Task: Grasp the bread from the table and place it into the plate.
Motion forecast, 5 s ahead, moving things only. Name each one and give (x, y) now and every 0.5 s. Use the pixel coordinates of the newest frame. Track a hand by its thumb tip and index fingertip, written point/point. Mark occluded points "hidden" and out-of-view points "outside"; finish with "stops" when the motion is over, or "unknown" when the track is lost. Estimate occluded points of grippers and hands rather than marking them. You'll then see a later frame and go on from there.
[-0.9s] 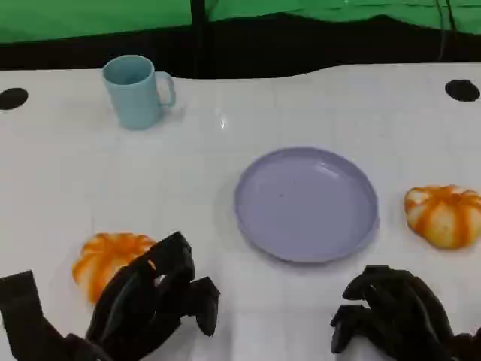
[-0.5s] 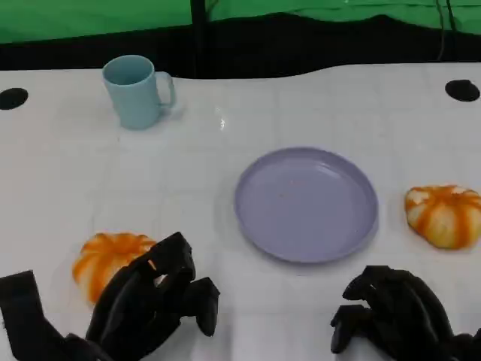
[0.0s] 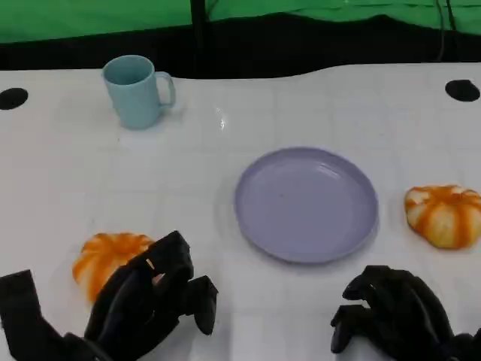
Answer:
orange-striped bread bun: (119, 267) (119, 267) (119, 267) (119, 266) (121, 263) (123, 260) (141, 246) (183, 214) (226, 181) (256, 179) (278, 197)
left black robot hand: (207, 333)/(187, 278) (198, 308)/(202, 251) (173, 296)/(195, 228) (143, 298)/(167, 218) (143, 292)/(159, 222) (143, 287)/(151, 227) (158, 272)/(162, 218) (197, 243)/(201, 189) (236, 215)/(241, 160) (260, 204)/(268, 148) (276, 205)/(288, 148)

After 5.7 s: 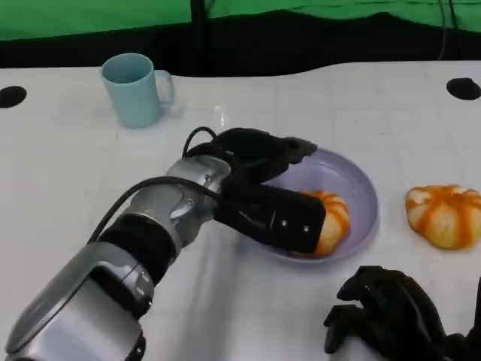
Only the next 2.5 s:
left black robot hand: (298, 208)/(316, 148) (285, 212)/(304, 159) (273, 216)/(292, 171) (251, 253)/(257, 206) (226, 298)/(215, 247) (206, 334)/(182, 280)

